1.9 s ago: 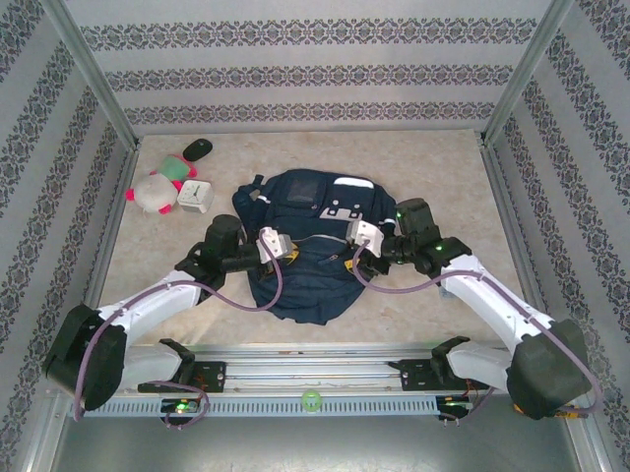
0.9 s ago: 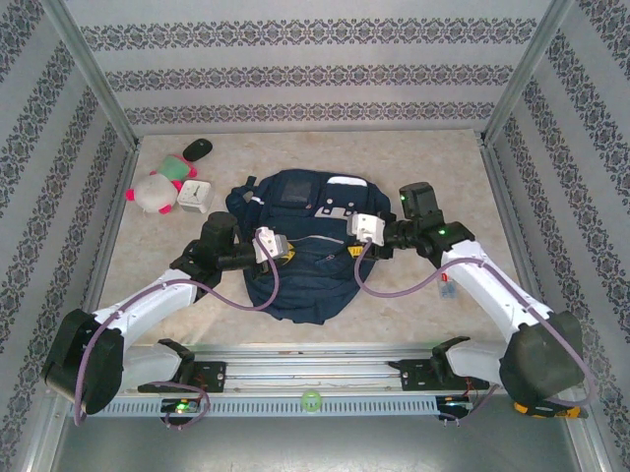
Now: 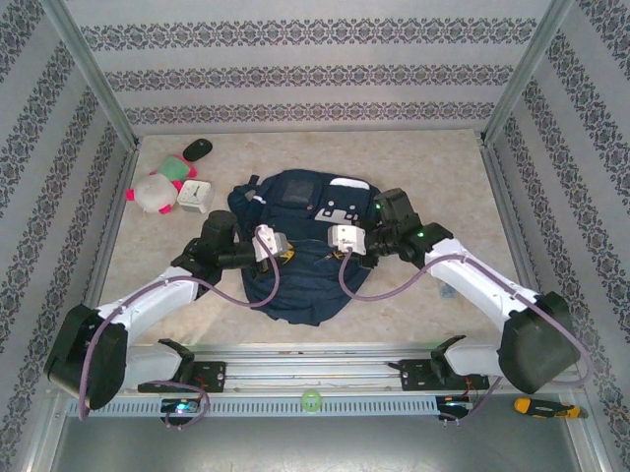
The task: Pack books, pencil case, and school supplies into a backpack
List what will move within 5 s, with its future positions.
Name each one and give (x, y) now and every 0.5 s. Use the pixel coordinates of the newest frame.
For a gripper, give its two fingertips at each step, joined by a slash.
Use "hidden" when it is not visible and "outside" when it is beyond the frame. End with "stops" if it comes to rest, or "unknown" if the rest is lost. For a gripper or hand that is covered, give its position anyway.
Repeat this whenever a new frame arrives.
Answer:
navy blue backpack: (307, 243) (323, 239) (325, 239) (325, 239) (325, 239) (325, 247) (327, 252) (329, 255) (329, 253) stops
robot's left gripper: (296, 252)/(296, 253) (287, 217)/(295, 237) (295, 250)/(304, 269) (306, 252)/(312, 264) (309, 260)/(310, 260) (273, 243)/(273, 243) (282, 251)/(282, 251) (267, 229)/(282, 245) (317, 229)/(319, 239) (307, 217)/(307, 218) (306, 217)/(307, 218)
robot's right gripper: (332, 250)/(332, 250) (327, 256)/(327, 256) (321, 257)/(321, 257) (319, 257)/(319, 257) (321, 255)/(321, 255) (345, 243)/(346, 240) (313, 257)/(316, 248) (330, 243)/(330, 241) (331, 243)/(333, 236) (422, 222)/(447, 219) (434, 259)/(458, 258)

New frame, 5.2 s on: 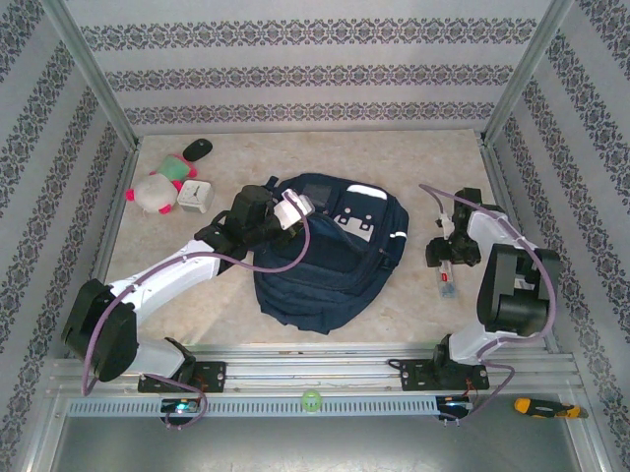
clear plastic stationery case with red label: (446, 276) (449, 271) (371, 220) (348, 230) (326, 241) (321, 246) (322, 247) (322, 249) (322, 250) (322, 251) hidden
robot's left gripper: (306, 217)/(307, 218) (306, 216)/(307, 217) (307, 215)/(308, 216) (311, 217)/(312, 218) (312, 218)/(313, 219) (316, 228)/(317, 231) (279, 228)/(288, 248) (284, 239)/(287, 260) (280, 255)/(281, 263) (280, 249)/(283, 261) (280, 254)/(280, 254)
robot's right gripper: (433, 262)/(457, 261) (438, 259)/(449, 258) (366, 230)/(372, 216) (316, 259)/(317, 244) (321, 249)/(325, 223) (333, 229)/(337, 219) (340, 232)/(340, 232) (339, 238)/(339, 237) (339, 238)/(339, 237) (339, 239)/(339, 238) (340, 249)/(350, 233)

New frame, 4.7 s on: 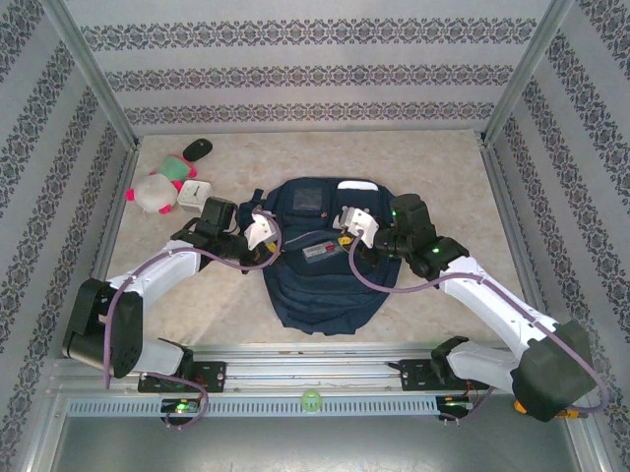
clear plastic stationery case with red label: (322, 251) hidden hidden hidden hidden (330, 260) (330, 260) (331, 260) hidden hidden hidden
robot's left gripper: (282, 253)/(282, 254) (282, 260)/(282, 261) (260, 245)/(270, 260) (263, 243)/(271, 259) (276, 247)/(280, 264) (285, 243)/(287, 263) (293, 258)/(293, 273) (292, 272)/(292, 272) (290, 278)/(290, 278) (288, 281)/(288, 281) (300, 293)/(300, 294)
robot's right gripper: (339, 238)/(339, 237) (338, 256)/(350, 244) (309, 282)/(323, 260) (305, 281)/(312, 254) (325, 248)/(325, 247) (326, 252)/(326, 251) (325, 251)/(325, 251) (327, 248)/(328, 248) (334, 263)/(349, 248) (363, 277)/(385, 281) (358, 273)/(364, 277)

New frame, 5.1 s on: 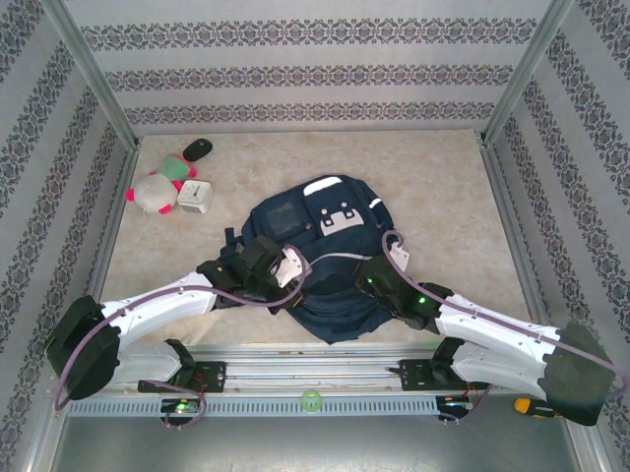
navy blue backpack: (323, 256) (323, 255) (323, 255) (323, 253) (327, 246) (330, 239) (331, 237) (331, 239) (329, 240) stops
robot's left gripper: (303, 297)/(304, 298) (299, 292)/(300, 292) (300, 293)/(300, 293) (301, 295)/(301, 295) (316, 283)/(325, 297) (324, 253)/(329, 282) (337, 261)/(337, 261) (336, 264)/(336, 264) (335, 263)/(335, 263) (335, 259)/(335, 259) (319, 248)/(320, 260)
robot's right gripper: (358, 271)/(364, 274) (340, 266)/(357, 274) (313, 279)/(321, 286) (311, 273)/(311, 273) (323, 256)/(323, 256) (349, 258)/(349, 258) (348, 253)/(358, 255) (358, 274)/(366, 264) (346, 275)/(352, 265) (359, 261)/(359, 261) (372, 255)/(372, 255)

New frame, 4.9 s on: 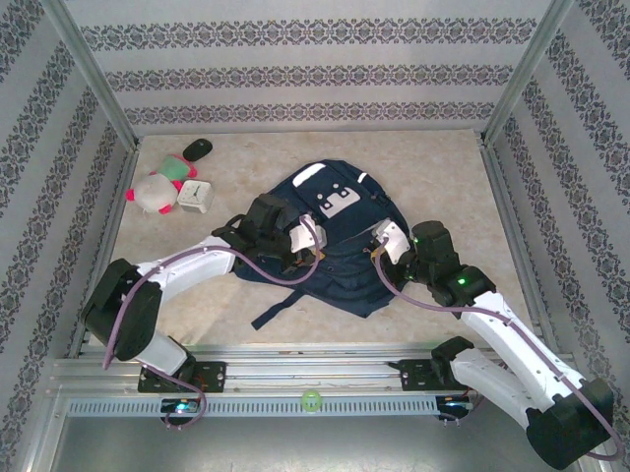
navy blue backpack: (326, 240) (326, 240) (316, 239) (305, 238) (304, 238) (304, 238) (304, 238) (304, 238) (304, 238) (302, 239) (298, 240)
robot's left gripper: (324, 254)/(324, 255) (351, 237)/(355, 261) (352, 258)/(352, 259) (306, 258)/(307, 264) (333, 243)/(336, 270) (334, 256)/(334, 257) (335, 254)/(335, 255) (334, 250)/(335, 251) (336, 249)/(336, 251) (331, 245)/(332, 246) (326, 254)/(326, 255)
robot's right gripper: (373, 254)/(373, 254) (370, 257)/(370, 257) (368, 252)/(368, 252) (380, 242)/(380, 242) (363, 252)/(367, 248) (357, 257)/(365, 247) (349, 261)/(356, 252) (355, 258)/(365, 247) (353, 257)/(360, 249) (367, 245)/(367, 245) (363, 231)/(363, 231)

